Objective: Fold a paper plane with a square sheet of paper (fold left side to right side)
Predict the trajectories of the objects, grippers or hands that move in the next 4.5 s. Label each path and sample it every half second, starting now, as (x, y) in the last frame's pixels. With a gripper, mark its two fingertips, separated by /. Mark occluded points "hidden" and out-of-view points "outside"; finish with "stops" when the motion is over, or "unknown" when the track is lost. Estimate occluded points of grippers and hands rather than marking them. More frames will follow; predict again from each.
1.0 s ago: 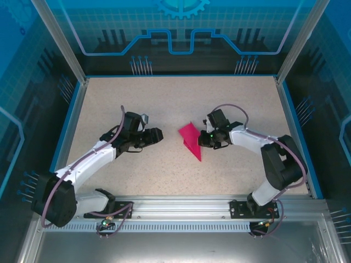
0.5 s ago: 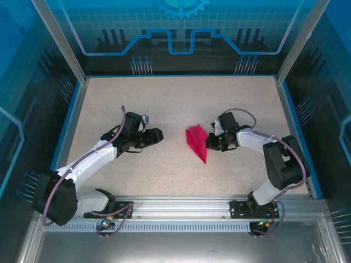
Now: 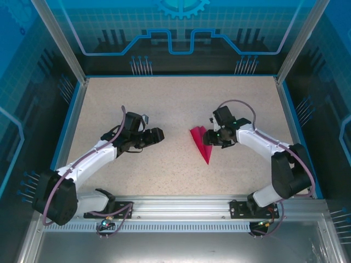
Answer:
red paper plane: (202, 143) (202, 143) (200, 133) (199, 122) stops
robot's left gripper: (151, 141)/(162, 136) (149, 139)/(162, 134) (149, 139)/(162, 134) (145, 134)/(161, 131) (142, 134)/(158, 133) (138, 134)/(156, 132) (128, 128)/(146, 123) (103, 126)/(122, 118) (106, 130)/(126, 127) (113, 127)/(132, 126)
robot's right gripper: (206, 142)/(215, 142) (200, 150)/(210, 148) (201, 150)/(206, 149) (199, 129)/(199, 129) (198, 127)/(199, 127) (197, 128)/(200, 128) (203, 120)/(214, 119) (227, 129)/(248, 128) (232, 131)/(251, 131) (225, 124)/(243, 121)

